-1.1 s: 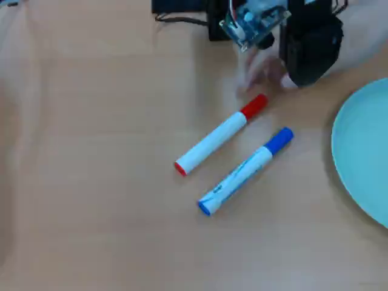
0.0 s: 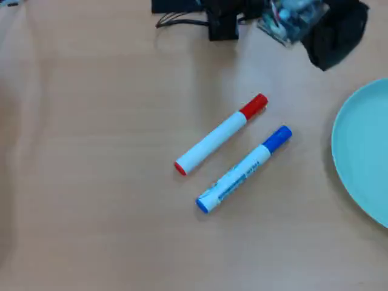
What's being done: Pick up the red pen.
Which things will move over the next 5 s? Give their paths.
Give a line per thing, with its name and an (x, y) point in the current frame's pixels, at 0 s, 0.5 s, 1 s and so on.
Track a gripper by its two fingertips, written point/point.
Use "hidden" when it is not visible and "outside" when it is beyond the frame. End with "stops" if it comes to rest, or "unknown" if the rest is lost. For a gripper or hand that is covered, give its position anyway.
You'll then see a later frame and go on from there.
red-capped marker pen: (221, 135) (221, 135) (221, 135) (221, 135) (221, 135) (221, 135) (221, 135) (223, 131) (225, 125) (233, 108) (245, 95)
gripper: (326, 68)/(326, 68) (298, 53)/(298, 53) (265, 79)/(251, 63) (248, 98)/(229, 79) (251, 125)/(232, 106) (245, 137)/(228, 118) (242, 149)/(226, 129) (229, 133)/(226, 128) (229, 130)/(227, 128) (234, 114)/(233, 112) (249, 107)/(247, 105)

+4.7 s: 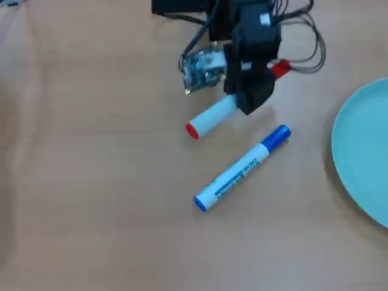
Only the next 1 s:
red-capped marker pen: (239, 99) (249, 92) (260, 86)
gripper: (243, 109)/(242, 107) (259, 112)/(257, 110) (271, 109)/(269, 107)

